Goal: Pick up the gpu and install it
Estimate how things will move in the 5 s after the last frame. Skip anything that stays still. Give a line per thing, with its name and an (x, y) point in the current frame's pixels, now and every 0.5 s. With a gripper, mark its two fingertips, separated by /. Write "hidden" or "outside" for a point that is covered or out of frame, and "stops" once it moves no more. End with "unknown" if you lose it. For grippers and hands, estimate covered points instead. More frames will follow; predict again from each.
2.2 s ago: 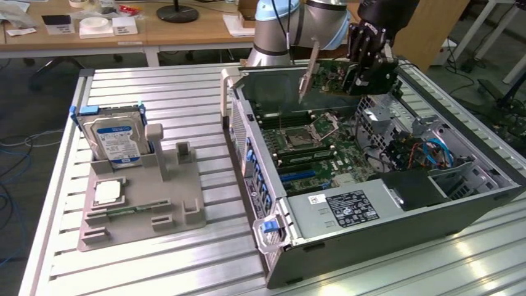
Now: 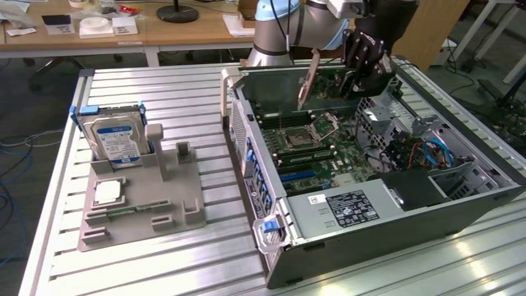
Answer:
green graphics card with metal bracket: (338, 85) (336, 88) (335, 92) (334, 95) (332, 97) (331, 98) (330, 100) (328, 102) (326, 104) (324, 107) (322, 109)
gripper: (345, 93)/(349, 99) (344, 96)/(348, 103) (343, 99)/(347, 106) (341, 101)/(345, 108) (339, 103)/(343, 110) (338, 105)/(342, 111) (338, 105)/(342, 112) (338, 106)/(342, 112) (337, 107)/(342, 114) (334, 110)/(338, 117) (329, 114)/(334, 121)

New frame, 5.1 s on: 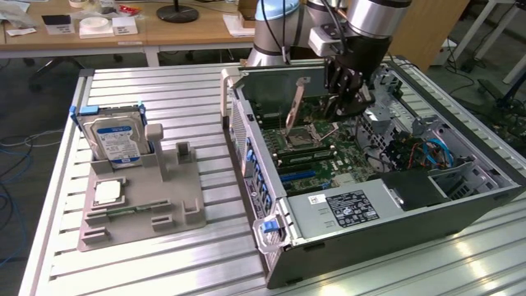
green graphics card with metal bracket: (321, 109) (319, 112) (317, 114) (315, 119) (313, 124) (310, 130) (309, 135) (306, 139) (304, 143) (301, 146) (299, 149)
gripper: (329, 115)/(334, 121) (329, 116)/(333, 123) (326, 119)/(330, 126) (324, 124)/(327, 131) (323, 129)/(327, 136) (320, 134)/(324, 141) (321, 139)/(325, 146) (318, 144)/(321, 151) (315, 147)/(319, 154) (312, 151)/(316, 158) (308, 154)/(312, 161)

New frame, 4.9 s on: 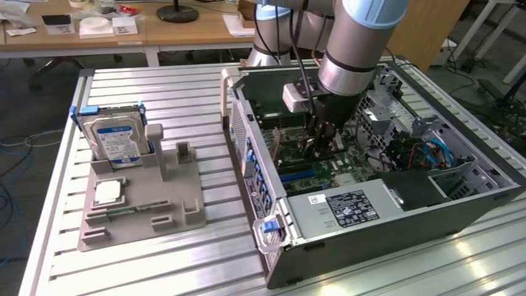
green graphics card with metal bracket: (299, 149) (298, 152) (297, 154) (297, 157) (297, 158) stops
gripper: (309, 154)/(313, 161) (307, 158)/(311, 165) (304, 161)/(307, 168) (302, 164)/(305, 171) (301, 165)/(304, 172) stops

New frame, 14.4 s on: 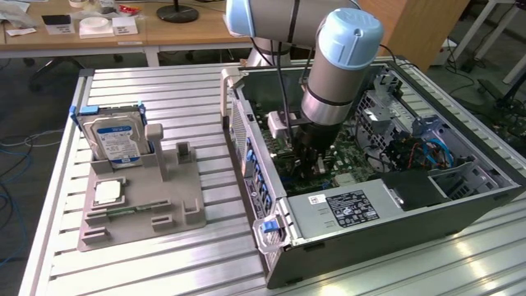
gripper: (297, 173)/(300, 180) (297, 174)/(300, 181) (297, 174)/(300, 181) (297, 172)/(300, 181) (298, 168)/(302, 177) (300, 162)/(304, 172) (302, 157)/(307, 166) (305, 151)/(309, 161) (306, 147)/(311, 157) (308, 150)/(309, 154) (308, 152)/(308, 152)

